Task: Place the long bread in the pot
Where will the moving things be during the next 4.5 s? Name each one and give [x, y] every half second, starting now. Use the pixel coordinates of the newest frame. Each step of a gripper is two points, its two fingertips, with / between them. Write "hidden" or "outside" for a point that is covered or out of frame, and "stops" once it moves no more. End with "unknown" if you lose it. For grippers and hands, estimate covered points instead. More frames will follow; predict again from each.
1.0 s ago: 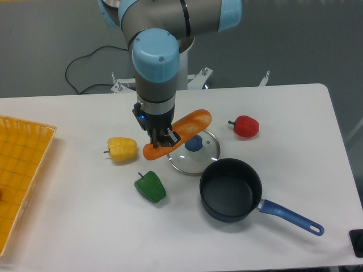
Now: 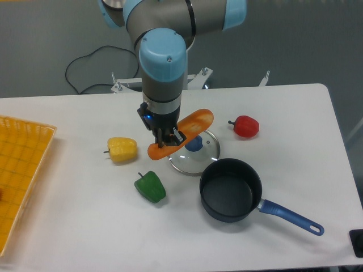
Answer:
long orange bread: [181, 134] [190, 144] [196, 167] [208, 183] [213, 193] [212, 192] [212, 192] [206, 201] stops
gripper: [159, 144]/[159, 144] [173, 148]/[173, 148] [179, 178]/[179, 178] [194, 194]/[194, 194] [202, 201]/[202, 201] [199, 201]/[199, 201] [198, 201]/[198, 200] [215, 207]/[186, 187] [215, 206]/[185, 186] [217, 193]/[189, 174]

